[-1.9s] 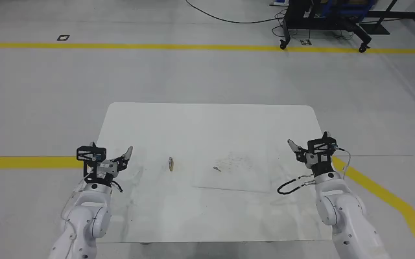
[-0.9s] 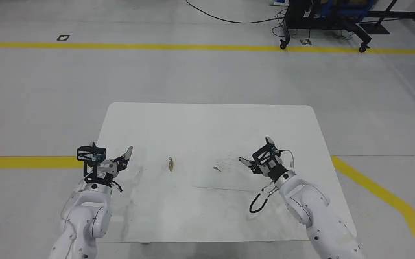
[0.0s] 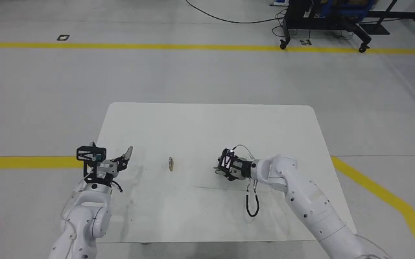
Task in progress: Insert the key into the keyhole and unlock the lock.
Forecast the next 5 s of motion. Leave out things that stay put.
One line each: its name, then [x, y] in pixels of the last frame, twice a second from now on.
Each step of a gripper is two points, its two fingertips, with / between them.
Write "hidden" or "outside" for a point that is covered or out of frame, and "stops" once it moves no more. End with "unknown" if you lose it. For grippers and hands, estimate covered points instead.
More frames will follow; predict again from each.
small silver key: [217, 169] hidden hidden [216, 163] [219, 160] [223, 157] [228, 153] [224, 151] [220, 147] [218, 146] [216, 145]
robot's left gripper: [93, 144]/[135, 149] [93, 144]/[135, 149] [93, 144]/[135, 149] [93, 144]/[135, 149] [122, 135]/[161, 151] [159, 134]/[192, 159] [152, 129]/[188, 151] [159, 126]/[182, 134] [183, 136]/[203, 151] [190, 131]/[217, 159] [188, 131]/[217, 162]
robot's right gripper: [215, 174]/[221, 159] [213, 168]/[215, 162] [213, 164]/[213, 163] [212, 162]/[212, 162] [219, 158]/[219, 158] [222, 156]/[222, 156] [228, 149]/[228, 149] [224, 145]/[224, 145] [223, 142]/[223, 142] [225, 133]/[225, 133] [221, 134]/[221, 134]

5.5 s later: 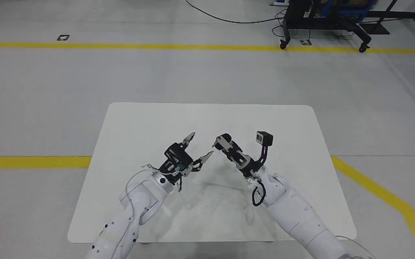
small silver key: [215, 144] [214, 144] [214, 143] [213, 142] [211, 142] [210, 142] [210, 143] [210, 144] [210, 142] [208, 142] [206, 142]
robot's left gripper: [193, 133]/[214, 155] [196, 135]/[211, 151] [193, 133]/[209, 149] [187, 133]/[192, 143] [201, 141]/[204, 146] [206, 143]/[208, 146] [208, 146]/[208, 146] [207, 145]/[209, 146] [208, 146]/[209, 146] [203, 142]/[203, 142] [192, 134]/[192, 134]
robot's right gripper: [218, 137]/[218, 137] [216, 138]/[216, 138] [217, 137]/[217, 137] [218, 136]/[218, 136] [214, 136]/[214, 136] [213, 136]/[213, 136] [213, 137]/[213, 137] [213, 139]/[213, 139] [212, 139]/[212, 139] [213, 142]/[211, 137] [219, 149]/[213, 138]

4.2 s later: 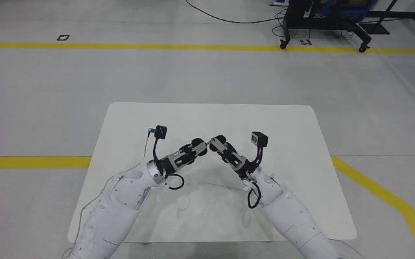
small silver key: [209, 142] [207, 142] [205, 142] [210, 154] [215, 162] [216, 163] [217, 163] [240, 146] stops
robot's left gripper: [206, 143]/[206, 143] [198, 138]/[198, 138] [193, 136]/[193, 136] [208, 161]/[208, 161] [211, 163]/[211, 163] [212, 162]/[212, 163] [213, 162]/[214, 163] [200, 151]/[210, 168] [173, 135]/[202, 161] [158, 153]/[190, 175] [164, 158]/[184, 170]
robot's right gripper: [212, 139]/[212, 139] [216, 146]/[212, 137] [214, 151]/[212, 138] [225, 166]/[223, 150] [219, 165]/[218, 161] [218, 167]/[217, 162] [217, 163]/[217, 163] [241, 147]/[241, 147] stops

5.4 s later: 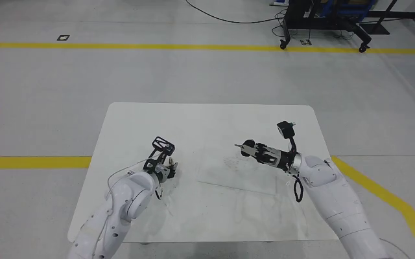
small silver key: [240, 146] [240, 146] [240, 146] [234, 147] [226, 149] [222, 150] [216, 149] [212, 148] [212, 148] [212, 147] [212, 145]
brass padlock: [171, 164] [172, 163] [175, 160] [177, 151] [180, 141] [185, 141] [192, 142] [198, 141] [200, 137] [203, 136] [205, 137]
robot's left gripper: [165, 157]/[179, 165] [174, 160]/[174, 161] [173, 160]/[173, 160] [178, 140]/[178, 140] [181, 132]/[181, 132] [186, 134]/[186, 134] [195, 136]/[195, 136] [201, 135]/[201, 135] [203, 131]/[203, 131] stops
robot's right gripper: [240, 147]/[240, 147] [240, 147]/[240, 147] [240, 147]/[240, 147] [240, 147]/[240, 147] [231, 148]/[231, 148] [223, 150]/[223, 150] [221, 147]/[221, 147] [212, 148]/[212, 148] [213, 148]/[213, 148] [214, 149]/[214, 149] [212, 146]/[212, 146]

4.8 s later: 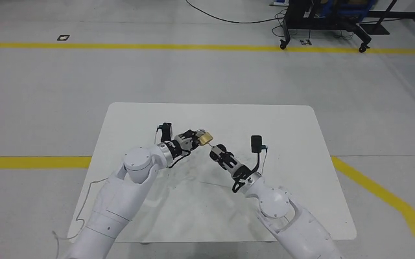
robot's left gripper: [205, 132]/[205, 132] [205, 131]/[205, 131] [206, 132]/[206, 132] [208, 134]/[208, 133] [207, 133]/[207, 133] [205, 134]/[205, 133] [211, 137]/[211, 137] [213, 138]/[212, 138] [207, 129]/[207, 128] [211, 133]/[211, 133] [212, 134]/[212, 133]
robot's right gripper: [212, 147]/[213, 147] [214, 144]/[214, 145] [213, 145]/[213, 145] [213, 145]/[213, 145] [211, 139]/[215, 151] [222, 137]/[221, 140] [215, 140]/[215, 140] [212, 140]/[212, 141] [218, 143]/[214, 151] [214, 142]/[208, 153] [211, 145]/[211, 145]

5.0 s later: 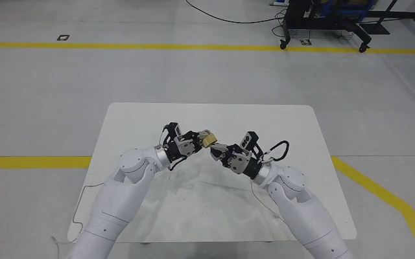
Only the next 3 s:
small silver key: [213, 144] [217, 141] [216, 141] [219, 150] [222, 159] [223, 165] [222, 166]
brass padlock: [208, 139] [211, 136] [209, 135] [213, 144] [216, 153] [218, 158] [217, 158]
robot's left gripper: [212, 134]/[212, 133] [209, 131]/[209, 131] [206, 129]/[206, 129] [212, 139]/[212, 138] [218, 152]/[218, 152] [204, 151]/[228, 144] [190, 114]/[216, 114]
robot's right gripper: [211, 145]/[211, 145] [216, 140]/[216, 140] [225, 130]/[216, 144] [271, 125]/[259, 142] [278, 124]/[265, 140] stops

